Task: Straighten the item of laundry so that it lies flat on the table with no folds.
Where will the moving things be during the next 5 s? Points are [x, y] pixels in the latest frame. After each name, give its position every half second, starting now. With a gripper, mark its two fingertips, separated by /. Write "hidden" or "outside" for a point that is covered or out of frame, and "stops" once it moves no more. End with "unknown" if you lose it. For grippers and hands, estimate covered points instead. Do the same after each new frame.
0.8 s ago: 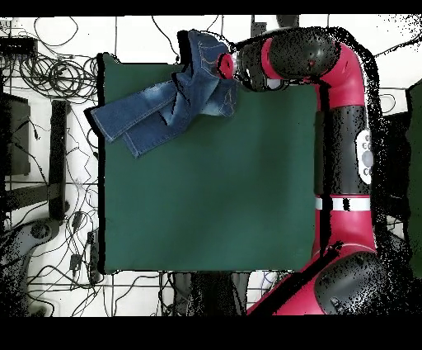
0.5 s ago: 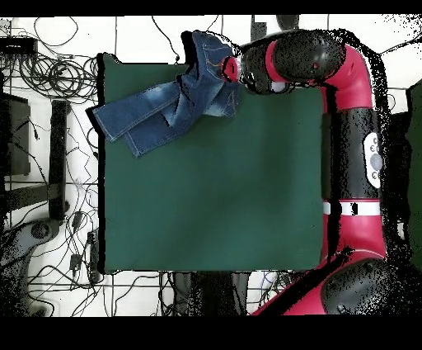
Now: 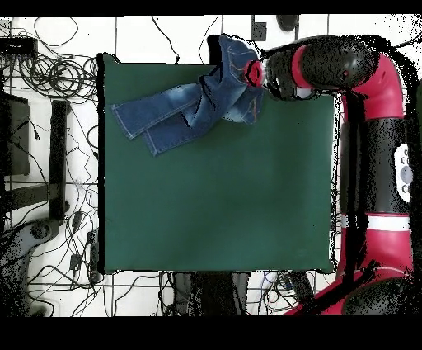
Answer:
blue denim jeans: [199, 104] [208, 104] [214, 104] [215, 98] stops
gripper: [243, 74]/[243, 74] [258, 78]/[258, 78] [257, 82]/[269, 82] [245, 68]/[260, 67] [210, 41]/[227, 41] [205, 18]/[222, 23] [223, 25]/[239, 31] [233, 34]/[249, 40] [231, 36]/[246, 43] [227, 36]/[242, 44] [222, 45]/[236, 53]

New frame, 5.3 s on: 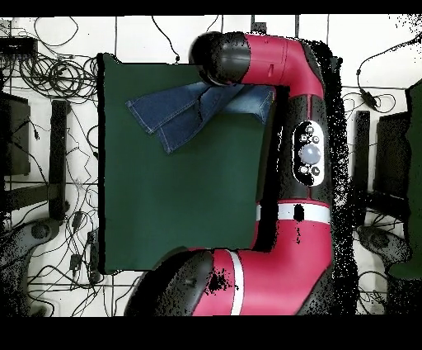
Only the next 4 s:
blue denim jeans: [215, 98] [215, 98] [215, 98] [215, 98] [215, 98] [215, 99] [216, 99] [222, 101] [231, 109]
gripper: [219, 51]/[233, 58] [218, 70]/[230, 76] [220, 83]/[232, 88] [226, 85]/[228, 86] [229, 86]/[229, 86] [227, 86]/[227, 86] [237, 92]/[237, 92] [256, 96]/[256, 96] [272, 125]/[272, 125]

